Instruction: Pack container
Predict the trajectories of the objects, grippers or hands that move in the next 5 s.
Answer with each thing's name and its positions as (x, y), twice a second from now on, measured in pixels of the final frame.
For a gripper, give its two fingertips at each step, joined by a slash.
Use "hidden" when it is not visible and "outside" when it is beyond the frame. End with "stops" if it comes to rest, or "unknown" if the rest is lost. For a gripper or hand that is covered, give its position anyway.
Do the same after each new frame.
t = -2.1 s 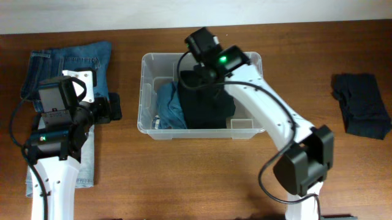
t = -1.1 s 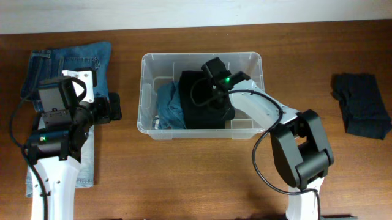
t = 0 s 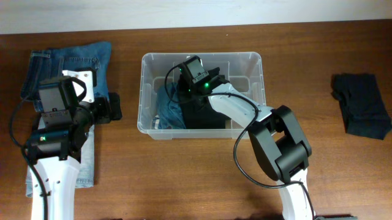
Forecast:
dark navy garment: (362, 105) (362, 105) (362, 105) (362, 105) (362, 105) (362, 105) (362, 105) (359, 105) (345, 102) (331, 96) (317, 91)
robot's right gripper: (190, 87)/(190, 87) (190, 71)/(194, 71) (307, 43)/(341, 58) (389, 87)/outside (388, 104)/(388, 104) (372, 90)/(372, 90) (368, 97)/(368, 97) (361, 104)/(361, 104) (336, 95)/(336, 95) (325, 72)/(328, 79) (341, 78)/(364, 88)

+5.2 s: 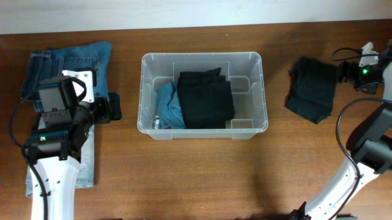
dark navy garment: (312, 89) (312, 89) (312, 89) (312, 89) (310, 89) (312, 86) (321, 67) (283, 52) (230, 64) (215, 81) (219, 93)
robot's right gripper: (334, 79)/(357, 86) (325, 82)/(347, 88) (323, 89)/(342, 95) (319, 89)/(339, 95) (325, 90)/(332, 93) (325, 89)/(325, 89) (337, 52)/(337, 53) (282, 30)/(282, 30) (222, 43)/(222, 43) (215, 67)/(216, 67) (225, 80)/(225, 80)

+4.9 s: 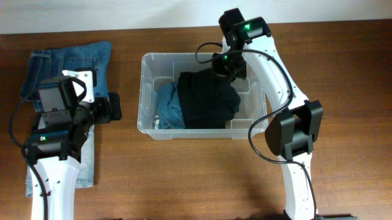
dark navy garment: (218, 93) (223, 93) (228, 94) (232, 95) (232, 100) stops
robot's right gripper: (220, 81)/(221, 81) (246, 81)/(246, 81) (239, 81)/(256, 82) (238, 77)/(244, 77) (240, 101)/(242, 101) (237, 85)/(241, 85) (227, 72)/(231, 72) (222, 89)/(225, 89) (230, 75)/(235, 76) (234, 97)/(239, 97) (240, 108)/(245, 108)

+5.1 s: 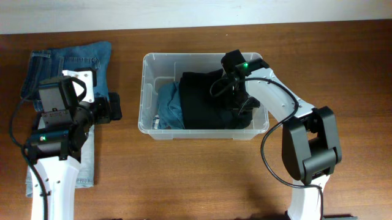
light blue folded jeans: (61, 153) (61, 153) (61, 153) (61, 153) (61, 153) (61, 153) (61, 153) (61, 153) (61, 153) (58, 155) (51, 158)
robot's left gripper: (84, 102)/(118, 98) (84, 102)/(118, 98) (84, 102)/(118, 98) (84, 102)/(118, 98) (86, 98)/(120, 95) (81, 123)/(113, 115) (67, 139)/(97, 125) (68, 149)/(97, 140) (69, 153)/(98, 145) (64, 152)/(93, 144) (57, 159)/(82, 147)
robot's right gripper: (240, 108)/(245, 108) (231, 75)/(252, 76) (325, 54)/(353, 72) (353, 73)/(378, 94) (356, 77)/(382, 98) stops

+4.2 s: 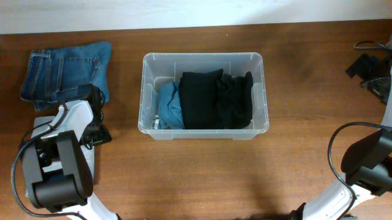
light blue folded jeans: (61, 153) (55, 156) (49, 159) (51, 156) (57, 147) (71, 117) (86, 79) (136, 62) (191, 45) (231, 49) (251, 62)
robot's left gripper: (69, 153)/(98, 145) (59, 156)/(87, 145) (64, 156)/(80, 148) (74, 152)/(75, 152) (73, 133)/(75, 132) (60, 100)/(62, 99) (72, 67)/(74, 66) (118, 33)/(121, 33) (188, 8)/(190, 9) (249, 22)/(251, 22) (271, 45)/(273, 47)

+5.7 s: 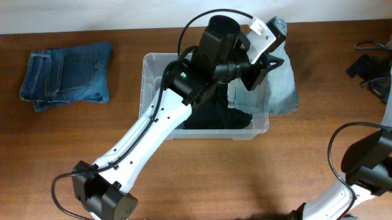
clear plastic bin: (203, 95) (203, 95) (203, 95) (203, 95) (203, 95) (203, 95) (203, 95) (203, 95) (210, 97) (223, 101) (228, 102)
black folded garment: (206, 100) (206, 100) (206, 100) (206, 100) (206, 100) (206, 100) (206, 100) (206, 100) (213, 102) (225, 106) (230, 108)
dark navy garment: (235, 101) (235, 101) (235, 101) (235, 101) (235, 101) (235, 101) (235, 101) (235, 101) (241, 103) (253, 107) (257, 108)
light blue folded jeans: (263, 73) (247, 73) (203, 82) (192, 89) (187, 92) (186, 92) (186, 92) (186, 93) (194, 95) (206, 99) (210, 101)
robot's left gripper: (280, 59)/(282, 61) (256, 59)/(257, 60) (188, 59)/(194, 61) (157, 80)/(165, 82) (133, 89)/(149, 94) (136, 70)/(147, 73) (152, 73)/(152, 73) (168, 84)/(168, 84) (185, 89)/(185, 89) (202, 94)/(202, 94) (178, 75)/(178, 75)

